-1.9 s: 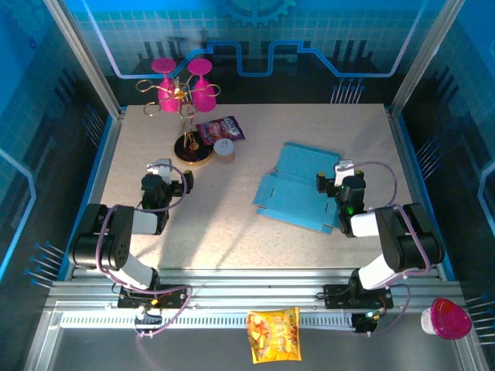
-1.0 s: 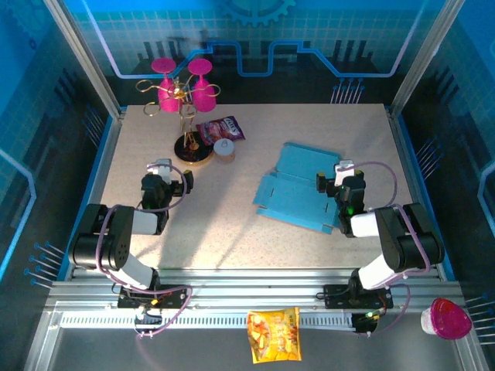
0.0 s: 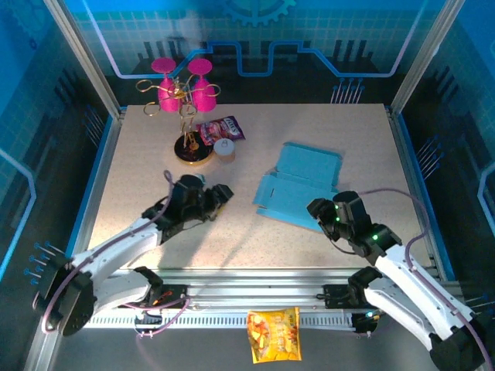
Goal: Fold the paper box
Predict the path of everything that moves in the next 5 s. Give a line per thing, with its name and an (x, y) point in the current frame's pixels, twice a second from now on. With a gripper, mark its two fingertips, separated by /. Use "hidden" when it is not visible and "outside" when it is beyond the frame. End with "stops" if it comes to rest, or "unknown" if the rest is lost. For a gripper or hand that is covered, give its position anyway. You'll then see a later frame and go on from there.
blue and white paper box: (301, 188) (301, 188) (302, 187) (302, 187) (302, 181) (302, 176) (302, 172) (300, 171) (297, 167) (294, 164) (294, 171)
robot's left gripper: (224, 204)/(232, 194) (251, 214)/(256, 205) (258, 206)/(262, 199) (254, 207)/(258, 198) (258, 205)/(261, 196) (259, 192)/(259, 192) (262, 181)/(262, 181) (260, 180)/(260, 180) (260, 180)/(260, 179) (258, 182)/(258, 182) (230, 163)/(233, 148)
robot's right gripper: (311, 207)/(319, 219) (316, 214)/(320, 229) (314, 215)/(318, 229) (313, 216)/(318, 230) (314, 215)/(318, 229) (314, 214)/(319, 228) (302, 199)/(306, 214) (294, 195)/(295, 208) (297, 192)/(297, 196) (300, 185)/(300, 185) (317, 146)/(317, 146)

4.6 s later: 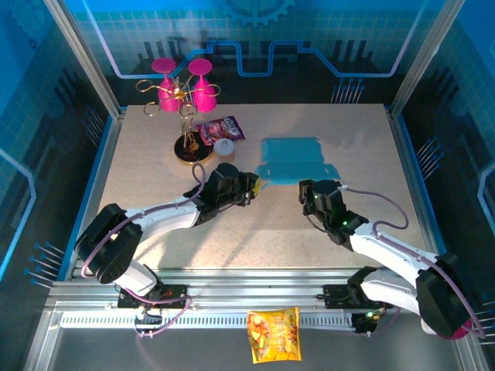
blue and white paper box: (294, 163) (294, 173) (293, 182) (293, 191) (292, 193) (293, 194) (295, 195) (296, 196) (294, 187) stops
robot's left gripper: (258, 184)/(259, 179) (211, 160)/(215, 145) (201, 175)/(206, 164) (241, 162)/(246, 153) (250, 165)/(256, 155) (258, 166)/(264, 157) (260, 164)/(264, 158) (216, 180)/(217, 179) (243, 192)/(245, 187) (258, 188)/(259, 182) (240, 205)/(243, 194)
robot's right gripper: (301, 182)/(301, 183) (321, 141)/(321, 141) (297, 151)/(297, 152) (287, 155)/(287, 156) (287, 156)/(287, 156) (287, 158)/(287, 158) (289, 159)/(289, 160) (298, 159)/(298, 160) (301, 150)/(300, 150) (301, 148)/(301, 148) (299, 156)/(299, 157)

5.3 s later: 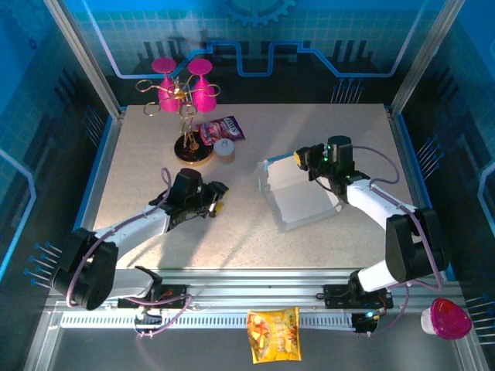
blue and white paper box: (299, 189) (295, 185) (295, 183) (295, 181) (298, 176) (300, 175) (301, 175) (301, 175) (298, 174) stops
robot's left gripper: (223, 204)/(228, 192) (232, 191)/(238, 185) (245, 180)/(251, 180) (250, 182)/(257, 184) (256, 178)/(261, 180) (258, 180)/(262, 181) (264, 181)/(268, 183) (269, 179)/(273, 180) (263, 177)/(270, 179) (261, 175)/(267, 176) (259, 169)/(268, 170)
robot's right gripper: (296, 154)/(296, 154) (293, 164)/(293, 164) (290, 158)/(290, 159) (287, 155)/(287, 156) (286, 147)/(286, 148) (286, 149)/(286, 149) (288, 150)/(288, 151) stops

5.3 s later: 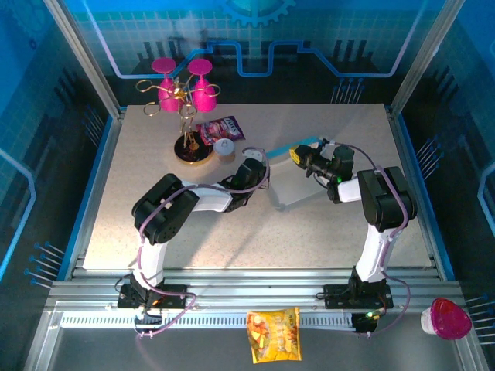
robot's left gripper: (260, 167)/(265, 168) (261, 168)/(265, 168) (261, 167)/(270, 168) (260, 172)/(271, 175) (254, 172)/(257, 173) (264, 167)/(268, 169) (265, 167)/(272, 169) (266, 164)/(273, 166) (267, 161)/(274, 162) (269, 159)/(270, 159) (268, 159)/(269, 159)

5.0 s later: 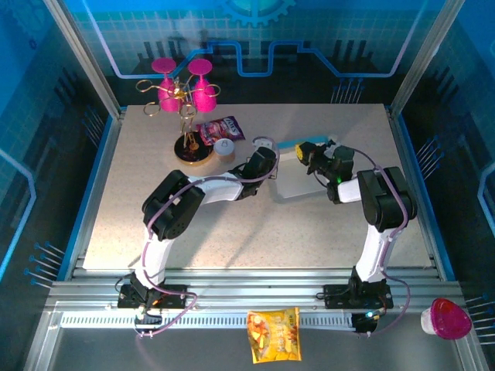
blue and white paper box: (303, 168) (297, 172) (296, 172) (295, 173) (289, 175) (278, 178) (268, 182) (270, 180) (272, 179) (273, 175) (271, 172)
robot's left gripper: (268, 159)/(269, 159) (262, 164)/(264, 164) (260, 164)/(264, 164) (259, 164)/(260, 164) (250, 165)/(251, 165) (231, 163)/(232, 163) (229, 168)/(230, 168) (232, 166)/(233, 166) (233, 164)/(234, 164) (234, 162)/(235, 162) (229, 157)/(230, 157)
robot's right gripper: (296, 145)/(295, 146) (289, 149)/(289, 150) (288, 150)/(288, 150) (288, 150)/(288, 150) (298, 133)/(299, 147) (318, 129)/(322, 141) (297, 130)/(302, 137) (296, 132)/(302, 140) (296, 131)/(299, 136) (295, 123)/(300, 133) (307, 160)/(314, 168)

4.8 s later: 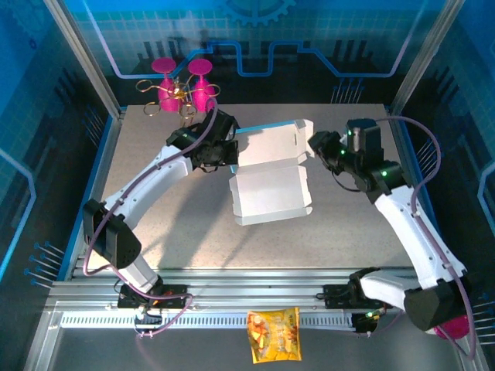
robot's right gripper: (311, 141)/(316, 148) (300, 159)/(309, 166) (288, 152)/(296, 158) (284, 154)/(292, 159) (326, 116)/(330, 119) (309, 131)/(310, 131) (301, 140)/(303, 140) (294, 143)/(297, 141) (290, 142)/(296, 140) (289, 142)/(296, 139) (291, 138)/(295, 137)

